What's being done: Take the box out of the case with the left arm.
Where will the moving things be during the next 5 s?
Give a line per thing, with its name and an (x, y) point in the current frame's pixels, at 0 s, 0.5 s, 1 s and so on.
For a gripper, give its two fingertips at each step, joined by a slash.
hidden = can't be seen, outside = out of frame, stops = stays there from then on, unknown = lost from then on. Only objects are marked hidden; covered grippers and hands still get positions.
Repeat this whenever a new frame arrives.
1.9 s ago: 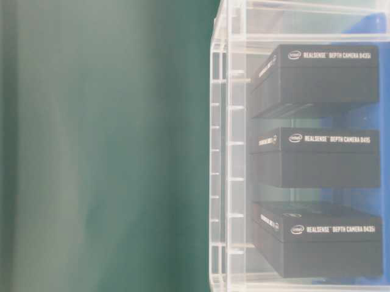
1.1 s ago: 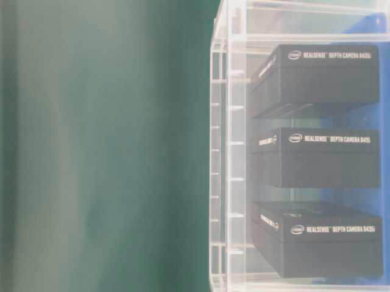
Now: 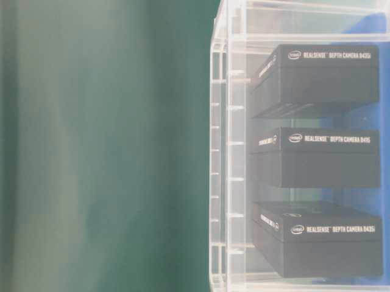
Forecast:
robot's left gripper: outside outside outside outside outside outside outside outside outside outside outside/(112, 272)

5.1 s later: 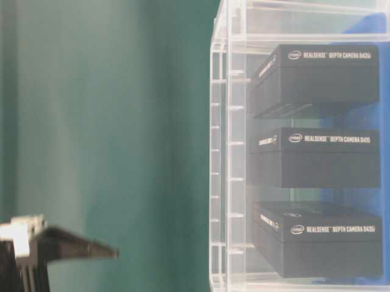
robot's left gripper: outside/(113, 255) (135, 237)/(126, 166) (149, 186)/(138, 115) (150, 185)/(140, 115) (151, 186)/(140, 115) (151, 186)/(141, 115) (153, 187)/(144, 116) (180, 193)/(174, 122) (222, 191)/(216, 120) (242, 193)/(236, 122) (262, 194)/(255, 124)

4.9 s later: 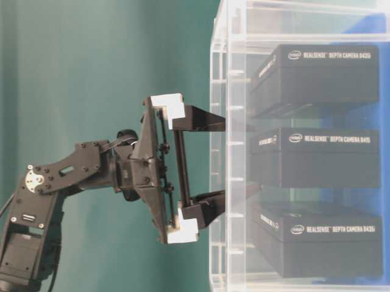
black RealSense D415 box: (316, 158) (316, 156) (316, 157) (315, 152) (290, 154) (191, 145) (128, 148) (119, 150) (119, 150) (116, 149) (105, 145)
robot's left gripper: (257, 194)/(250, 123) (278, 191)/(272, 120) (285, 193)/(280, 124) (284, 178)/(279, 128) (271, 184)/(266, 134) (185, 173)/(179, 123) (112, 181)/(102, 130) (112, 181)/(102, 130) (112, 181)/(102, 130) (113, 181)/(103, 130) (108, 178)/(97, 122)

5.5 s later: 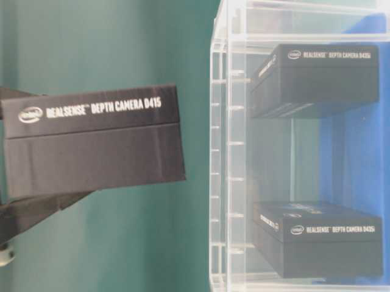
black RealSense D415 box: (93, 141) (69, 154) (137, 170) (271, 202) (389, 228) (389, 211) (389, 194) (389, 181) stops
robot's left gripper: (96, 185)/(83, 111) (71, 213)/(55, 115) (95, 216)/(82, 120) (248, 239)/(238, 147) outside/(382, 159) outside outside (375, 245)/(350, 116) (233, 224)/(203, 94) (195, 246)/(165, 117) outside/(127, 263)

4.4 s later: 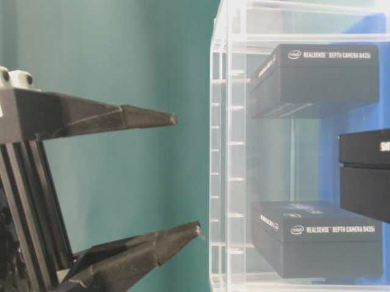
robot's left gripper: (194, 240)/(164, 112) outside/(126, 225) outside outside outside outside outside outside outside/(151, 265) (171, 258)/(159, 188) (171, 258)/(159, 188)

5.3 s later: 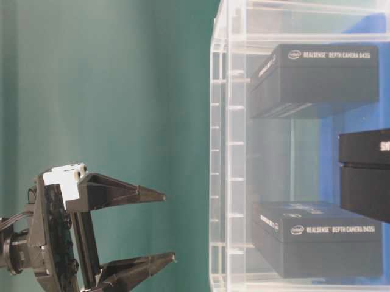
black RealSense D435i box: (317, 238) (317, 238) (317, 238) (317, 238) (317, 238) (317, 238) (317, 237) (317, 238) (317, 238) (312, 229) (304, 214)
black RealSense D435i box: (316, 81) (316, 81) (316, 81) (316, 81) (316, 81) (316, 81) (316, 81) (316, 81) (316, 81) (315, 78) (315, 73)
clear plastic case: (305, 155) (305, 155) (305, 155) (305, 155) (305, 155) (305, 155) (305, 155) (305, 155) (305, 155) (305, 152) (305, 147)
robot's left gripper: (171, 262)/(160, 191) (171, 263)/(160, 192) (172, 262)/(162, 191) (193, 269)/(185, 198) (231, 268)/(223, 197) (254, 270)/(247, 200) (270, 272)/(261, 201) (281, 266)/(274, 195) (281, 260)/(275, 198) (281, 253)/(275, 201) (271, 241)/(262, 189)

